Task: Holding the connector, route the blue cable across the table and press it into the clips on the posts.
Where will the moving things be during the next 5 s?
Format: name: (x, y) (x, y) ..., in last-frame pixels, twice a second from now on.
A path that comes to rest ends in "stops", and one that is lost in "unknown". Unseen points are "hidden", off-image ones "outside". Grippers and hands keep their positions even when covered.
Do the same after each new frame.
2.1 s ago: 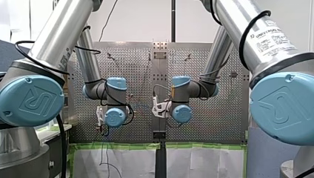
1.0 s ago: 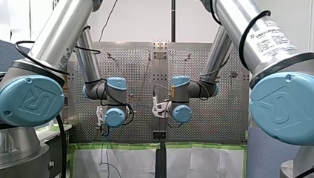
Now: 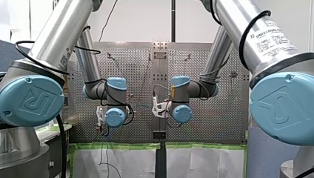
blue cable with connector: (110, 129) (110, 129) (110, 129) (110, 129) (110, 129) (109, 130) (109, 130) (109, 131) (109, 129) (107, 125) (100, 120)
robot's left gripper: (128, 107) (128, 108) (128, 107) (128, 108) (128, 108) (128, 110) (128, 110) (128, 110) (128, 110) (126, 99) (114, 90)
robot's right gripper: (168, 106) (168, 106) (168, 106) (168, 106) (168, 106) (168, 106) (168, 106) (167, 114) (169, 124) (160, 108) (152, 88)

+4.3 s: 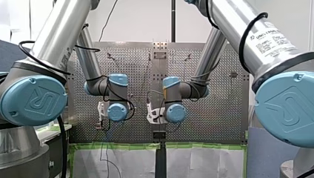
blue cable with connector: (109, 128) (103, 122) (97, 116) (92, 111) (89, 107) (86, 103) (85, 99) (86, 97) (87, 96) stops
robot's left gripper: (128, 104) (117, 93) (112, 85) (111, 72) (109, 65) (104, 64) (102, 59) (101, 57) stops
robot's right gripper: (163, 116) (156, 96) (150, 77) (146, 75) (138, 78) (134, 70) (134, 68) (132, 68) (131, 59) (131, 52) (130, 60)

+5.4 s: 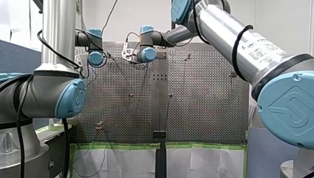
robot's left gripper: (97, 56) (100, 61) (98, 62) (98, 64) (101, 67) (101, 61) (107, 56) (114, 51) (118, 54) (122, 56) (121, 59)
robot's right gripper: (131, 61) (133, 61) (134, 61) (135, 59) stops

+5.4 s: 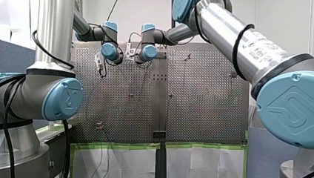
blue cable with connector: (90, 94) (87, 97) (90, 107) (96, 112) (99, 113) (100, 108) (100, 104) (101, 100) (102, 96) stops
robot's left gripper: (120, 59) (119, 67) (118, 76) (117, 89) (118, 92) (120, 96) (121, 98) (121, 97) (120, 92) (120, 98) (120, 94)
robot's right gripper: (137, 61) (138, 68) (140, 78) (140, 88) (142, 95) (144, 95) (145, 99) (148, 99) (153, 96) (155, 96) (156, 96)

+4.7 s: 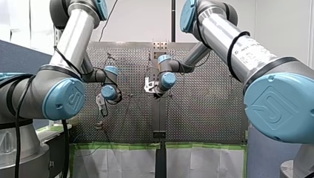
blue cable with connector: (103, 95) (103, 95) (103, 95) (104, 95) (105, 95) (105, 95) (106, 95) (106, 95) (108, 93) (110, 91) (112, 89)
robot's left gripper: (120, 97) (121, 96) (119, 98) (129, 90) (139, 91) (140, 96) (142, 96) (142, 100) (143, 94) (144, 82) (142, 71)
robot's right gripper: (155, 96) (156, 96) (155, 95) (157, 95) (158, 95) (159, 95) (159, 95) (159, 95) (159, 88) (161, 76) (164, 69)

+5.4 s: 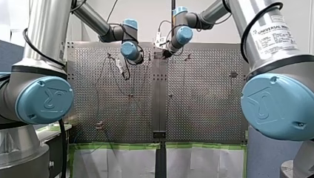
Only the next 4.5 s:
robot's left gripper: (141, 59) (142, 54) (141, 58) (142, 59) (141, 58) (141, 63) (138, 64) (141, 62) (144, 52) (153, 47)
robot's right gripper: (164, 56) (165, 38) (165, 54) (167, 59) (171, 58) (175, 59) (177, 59) (177, 58) stops

